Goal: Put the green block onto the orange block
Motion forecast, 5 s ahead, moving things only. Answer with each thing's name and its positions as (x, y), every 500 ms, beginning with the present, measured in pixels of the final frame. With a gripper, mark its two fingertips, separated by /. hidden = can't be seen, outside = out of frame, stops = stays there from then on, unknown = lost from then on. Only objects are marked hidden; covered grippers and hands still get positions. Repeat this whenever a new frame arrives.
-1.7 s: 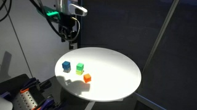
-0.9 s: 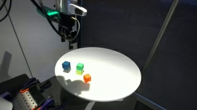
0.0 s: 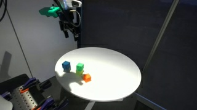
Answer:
gripper: (76, 41)/(68, 38) (77, 42)/(68, 40) (75, 48)/(66, 46) (79, 52)/(70, 49) (81, 54)/(73, 52) (81, 55)/(73, 52) (81, 55)/(72, 53) (81, 58)/(73, 55) (82, 60)/(74, 57) (83, 62)/(76, 59) (84, 64)/(77, 61)

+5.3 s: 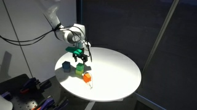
green block: (80, 67) (80, 67) (80, 67) (80, 67) (79, 67) (80, 67) (80, 67) (82, 69) (84, 70) (86, 70) (87, 71)
gripper: (84, 65)/(76, 62) (84, 66)/(76, 63) (85, 66)/(77, 64) (83, 67)/(77, 66) (82, 67)/(77, 66) (81, 66)/(77, 64) (82, 67)/(78, 65) (83, 69)/(80, 67) (85, 70)/(82, 68) (87, 70)/(85, 68) (88, 71)/(86, 69)

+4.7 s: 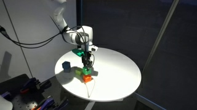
green block: (87, 71) (87, 71) (87, 72) (87, 74) stops
gripper: (88, 71)/(85, 68) (88, 72)/(86, 69) (88, 72)/(86, 70) (88, 74)/(86, 71) (89, 74)/(85, 70) (88, 72)/(83, 68) (84, 66)/(78, 63) (80, 61)/(73, 59) (78, 57)/(72, 54) (76, 52)/(70, 49) (75, 51)/(68, 48)

